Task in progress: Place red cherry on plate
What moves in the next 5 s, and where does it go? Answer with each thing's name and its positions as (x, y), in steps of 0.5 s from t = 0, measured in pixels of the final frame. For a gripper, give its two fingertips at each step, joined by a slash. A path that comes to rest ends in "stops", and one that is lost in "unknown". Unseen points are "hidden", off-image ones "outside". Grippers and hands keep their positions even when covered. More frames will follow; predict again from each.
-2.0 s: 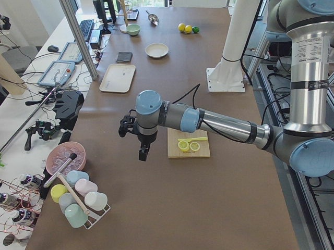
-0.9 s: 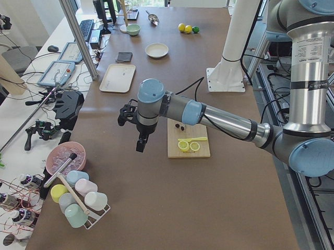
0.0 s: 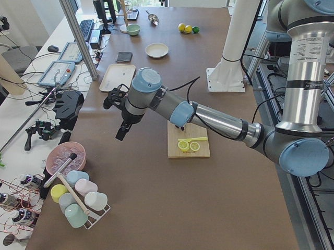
cream round plate: (157, 50) (157, 50) (157, 50) (157, 50) (159, 53) (160, 63) (161, 73) (162, 76) (163, 79) stops
robot's left gripper: (120, 138)/(130, 123) (122, 137)/(131, 122) (123, 138)/(133, 123) (124, 139)/(134, 124) (124, 139)/(134, 124) (124, 138)/(134, 124) (125, 137)/(135, 123) (126, 137)/(135, 122) (133, 130)/(140, 115) (148, 124)/(153, 112) (166, 128)/(170, 116)
robot's right gripper: (161, 5)/(159, 1) (160, 21)/(160, 17) (159, 38)/(160, 34) (159, 46)/(160, 44) (160, 46)/(160, 46) (159, 52)/(159, 52) (163, 66)/(163, 66) (164, 69)/(165, 68) (155, 59)/(158, 56) (152, 33)/(153, 29) (155, 16)/(154, 12)

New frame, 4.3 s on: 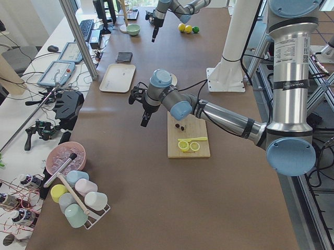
dark red cherry pair: (180, 127) (180, 127) (180, 127) (180, 127) (180, 127) (180, 127) (179, 122) (174, 107) (168, 89) (167, 82) (168, 83)
robot's left gripper: (143, 125)/(148, 112) (162, 126)/(165, 114) (174, 128)/(177, 119) (179, 128)/(182, 123) (180, 131)/(182, 126) (182, 129)/(182, 128) (181, 123)/(182, 122) (175, 103)/(175, 102) (168, 85)/(168, 84) (166, 80)/(166, 77) (164, 81)/(165, 71)
robot's right gripper: (152, 42)/(154, 37) (153, 20)/(153, 15) (156, 14)/(154, 10) (156, 14)/(154, 9) (156, 14)/(154, 9) (156, 14)/(155, 9) (156, 14)/(155, 10) (156, 14)/(155, 10) (156, 14)/(155, 10) (158, 14)/(157, 9) (163, 12)/(162, 7)

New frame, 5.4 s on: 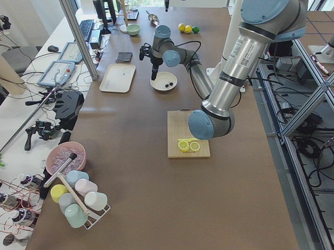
robot's left gripper: (154, 80)/(155, 70) (130, 100)/(137, 90) (134, 155)/(143, 140) (153, 188)/(157, 170) (161, 185)/(162, 166) (164, 187)/(164, 168) (165, 194)/(165, 174) (165, 193)/(165, 174) stops
robot's right gripper: (166, 11)/(166, 6) (168, 10)/(167, 5) (170, 2)/outside (171, 0)/outside stops

